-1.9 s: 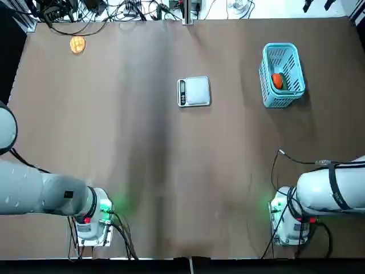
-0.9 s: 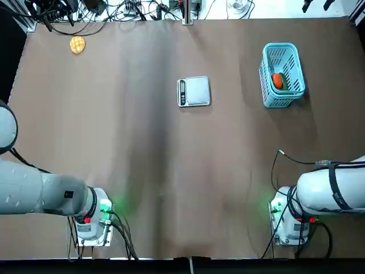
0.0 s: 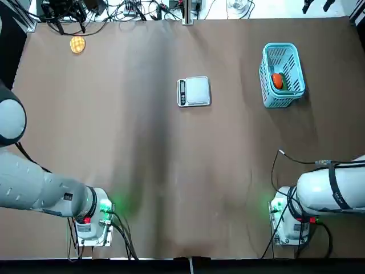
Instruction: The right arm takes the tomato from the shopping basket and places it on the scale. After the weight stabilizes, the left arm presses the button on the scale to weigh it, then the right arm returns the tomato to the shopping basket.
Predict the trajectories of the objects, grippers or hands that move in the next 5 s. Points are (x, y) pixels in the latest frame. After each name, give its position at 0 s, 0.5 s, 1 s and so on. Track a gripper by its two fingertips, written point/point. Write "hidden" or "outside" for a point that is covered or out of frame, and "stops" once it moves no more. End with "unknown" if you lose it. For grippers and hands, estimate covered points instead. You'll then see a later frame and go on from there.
red tomato: (277, 81) (277, 81) (277, 81) (277, 81) (277, 81) (277, 81) (277, 81) (275, 81) (276, 80) (279, 71) (279, 56)
left gripper: (62, 34)/(84, 32) (63, 30)/(82, 34) (71, 29)/(87, 38) (74, 29)/(84, 41) (81, 36)/(88, 38) (89, 43)/(93, 35) (94, 48)/(97, 33) (95, 48)/(99, 33) (97, 50)/(102, 35) (99, 52)/(104, 38) (102, 54)/(108, 41)
right gripper: (304, 13)/(325, 11) (293, 27)/(312, 25) (282, 51)/(299, 50) (276, 66)/(291, 65) (274, 70)/(289, 70) (273, 74)/(288, 74) (271, 78)/(285, 77) (270, 78)/(282, 80) (272, 78)/(281, 80) (275, 70)/(286, 69) (274, 56)/(288, 54)

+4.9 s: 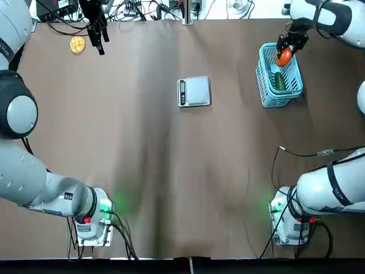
red tomato: (283, 56) (253, 56) (221, 65) (205, 76) (203, 78) (204, 81) (205, 82) (206, 83) stops
left gripper: (102, 54)/(107, 41) (104, 55)/(109, 42) (119, 58)/(123, 45) (127, 62)/(130, 55) (139, 64)/(140, 60) (148, 67)/(148, 64) (154, 72)/(155, 70) (160, 77)/(161, 76) (167, 82)/(168, 81) (172, 86)/(173, 85) (177, 91)/(178, 90)
right gripper: (278, 56)/(291, 54) (249, 55)/(262, 53) (217, 63)/(228, 66) (203, 73)/(213, 77) (200, 75)/(211, 80) (201, 78)/(211, 83) (202, 78)/(212, 83) (203, 77)/(214, 83) (204, 76)/(215, 83) (208, 72)/(219, 80) (223, 58)/(234, 64)

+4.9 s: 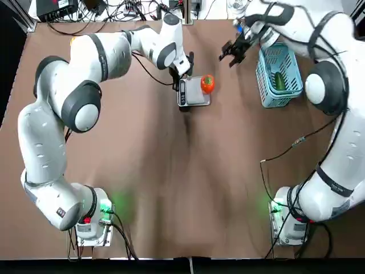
left gripper: (176, 91)/(177, 90) (179, 96)/(180, 95) (181, 101)/(182, 100) (182, 104)/(184, 103) (182, 104)/(184, 103) (182, 104)/(184, 103) (182, 104)/(184, 103) (182, 103)/(184, 102) (175, 83)/(177, 82) (166, 66)/(168, 65) (149, 57)/(151, 55)
right gripper: (220, 59)/(230, 66) (245, 46)/(259, 49) (271, 33)/(288, 32) (290, 23)/(309, 20) (297, 19)/(317, 17) (302, 16)/(324, 15) (304, 15)/(326, 14) (304, 15)/(325, 14) (304, 14)/(325, 12) (303, 13)/(324, 11) (300, 12)/(321, 9)

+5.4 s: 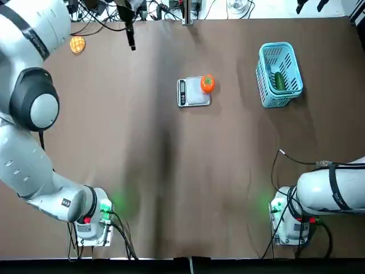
red tomato: (208, 84) (208, 84) (208, 84) (208, 84) (208, 84) (208, 84) (208, 84) (208, 84) (208, 84) (206, 84) (211, 74)
left gripper: (133, 50)/(135, 49) (117, 48)/(118, 47) (98, 41)/(100, 40) (82, 30)/(91, 32) (68, 20)/(87, 25) (60, 20)/(82, 23) (53, 24)/(76, 23) (50, 25)/(73, 22) (51, 29)/(74, 24) stops
right gripper: (298, 13)/(319, 11) (298, 13)/(319, 11) (296, 14)/(317, 12) (274, 24)/(291, 25) (238, 45)/(250, 52) (217, 64)/(225, 73) (209, 73)/(216, 82) (208, 78)/(215, 86) (208, 79)/(215, 88) (207, 80)/(213, 88) (212, 70)/(218, 78)

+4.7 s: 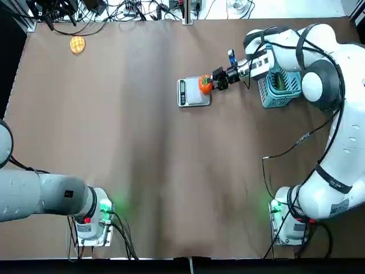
red tomato: (205, 84) (214, 69) (233, 56) (269, 48) (281, 53) (277, 68) (275, 73) (275, 78) stops
right gripper: (206, 80)/(212, 88) (215, 65)/(221, 73) (233, 51)/(241, 58) (267, 45)/(277, 45) (279, 51)/(289, 50) (274, 66)/(285, 64) (272, 70)/(283, 68) (272, 68)/(285, 66) (281, 38)/(298, 35) (292, 27)/(311, 26) (304, 16)/(323, 17)

